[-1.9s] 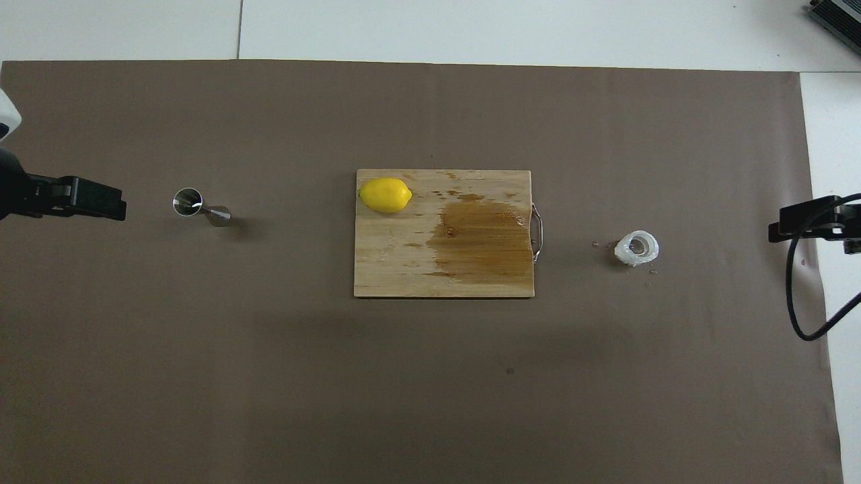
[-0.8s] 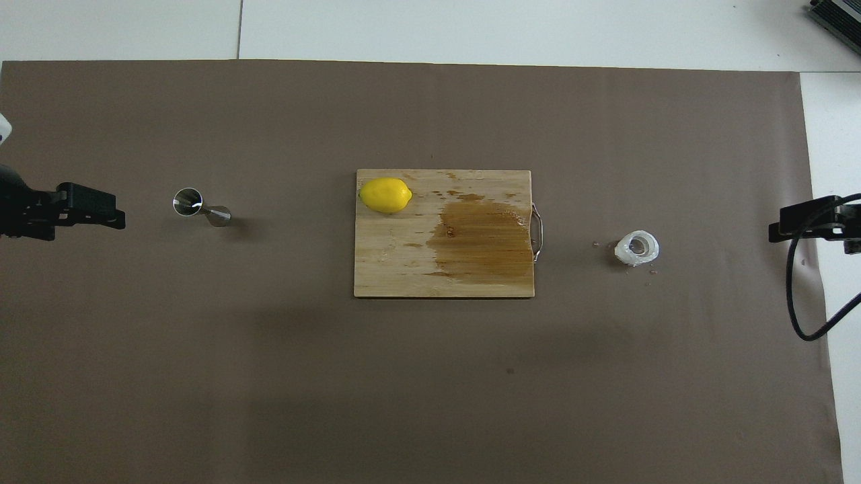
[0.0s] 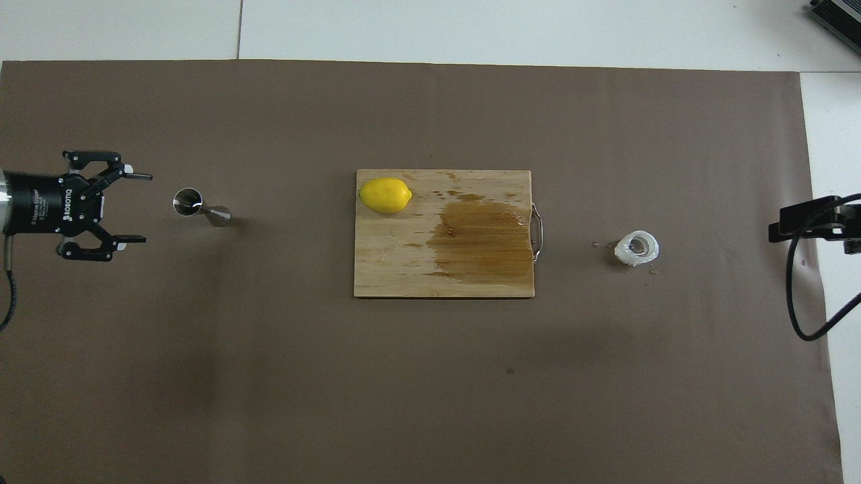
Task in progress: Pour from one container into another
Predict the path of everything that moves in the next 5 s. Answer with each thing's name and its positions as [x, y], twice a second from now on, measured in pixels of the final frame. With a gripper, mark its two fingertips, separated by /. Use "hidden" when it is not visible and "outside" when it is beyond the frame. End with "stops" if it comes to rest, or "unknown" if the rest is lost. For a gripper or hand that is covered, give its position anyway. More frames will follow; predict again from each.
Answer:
robot's left gripper: [147, 177]/[142, 234] [140, 191]/[161, 240] [155, 201]/[182, 240] [173, 194]/[201, 232] [176, 187]/[205, 225] [179, 185]/[209, 223] [177, 185]/[206, 221] [181, 186]/[206, 216] [184, 187]/[205, 213] stops

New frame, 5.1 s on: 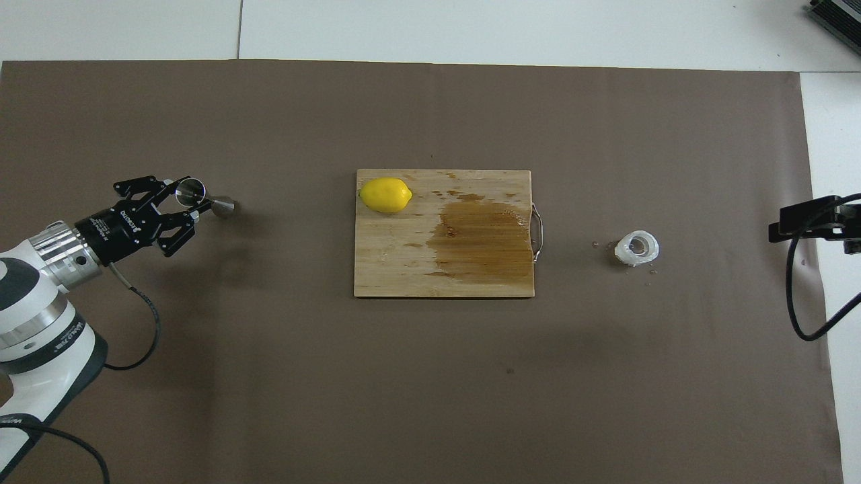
steel jigger: [204, 199] [258, 176] [367, 197] [450, 211] [486, 217] [493, 222] [494, 225] [494, 228] stops
robot's left gripper: [190, 180]/[207, 200] [252, 153]/[269, 176] [364, 169]/[383, 191] [449, 192]/[469, 214] [488, 197]/[507, 218] [493, 204]/[511, 225] [492, 206]/[510, 227] [491, 207]/[510, 229] [479, 202]/[513, 240] [485, 178]/[518, 224] [457, 145]/[485, 197]

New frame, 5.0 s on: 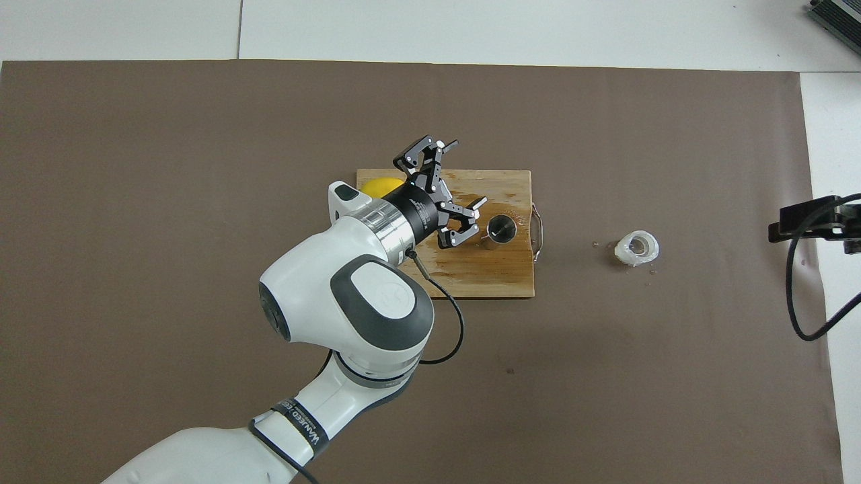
robot's left gripper: [453, 142]/[480, 194] [423, 126]/[441, 183] [410, 154]/[406, 208] [350, 164]/[327, 212] [305, 187]/[260, 219] [249, 203]/[195, 222] [193, 206]/[130, 218] [132, 211]/[63, 218] [111, 214]/[39, 221] [94, 224]/[14, 227] [101, 231]/[23, 235]
robot's right gripper: [846, 244]/[775, 234] [846, 244]/[775, 234] [846, 244]/[775, 234] [846, 244]/[775, 234] [847, 247]/[776, 236] [841, 239]/[780, 257] [788, 226]/[759, 272] [715, 208]/[707, 258] [661, 219]/[658, 266] [630, 225]/[627, 270] [624, 232]/[622, 260]

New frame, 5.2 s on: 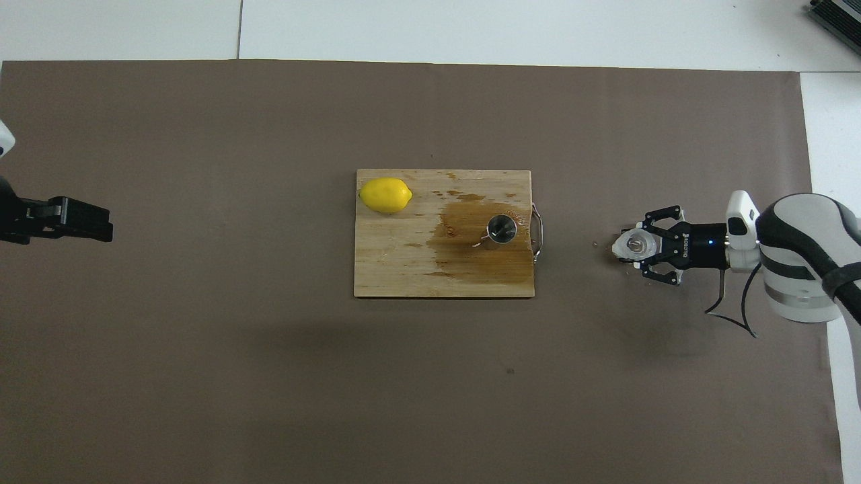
small clear cup: [634, 246] [599, 218] [566, 213] [546, 218] [535, 219] [528, 223] [521, 227] [519, 229] [521, 229] [523, 227] [541, 218]
robot's right gripper: [621, 233]/[620, 257] [586, 206]/[583, 231] [560, 205]/[554, 231] [547, 211]/[541, 237] [539, 210]/[533, 237] [538, 211]/[534, 240] [534, 213]/[530, 242] [533, 214]/[529, 243] [534, 216]/[530, 244] [534, 215]/[529, 244] [549, 205]/[547, 234]

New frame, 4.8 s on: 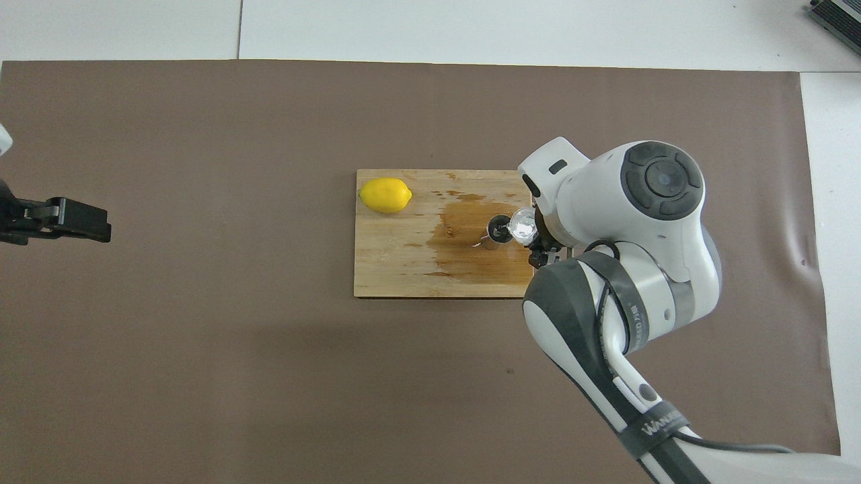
small clear cup: [525, 226] [559, 211] [618, 213] [645, 238] [628, 248] stops
robot's right gripper: [535, 214]/[532, 243] [556, 199]/[555, 228] [605, 197]/[607, 226] [632, 224]/[634, 251] [615, 234]/[615, 259] [616, 222]/[617, 262] [651, 218]/[652, 268] [669, 233]/[658, 279] [702, 246]/[662, 276] [744, 244]/[683, 246] [818, 236]/[746, 231]

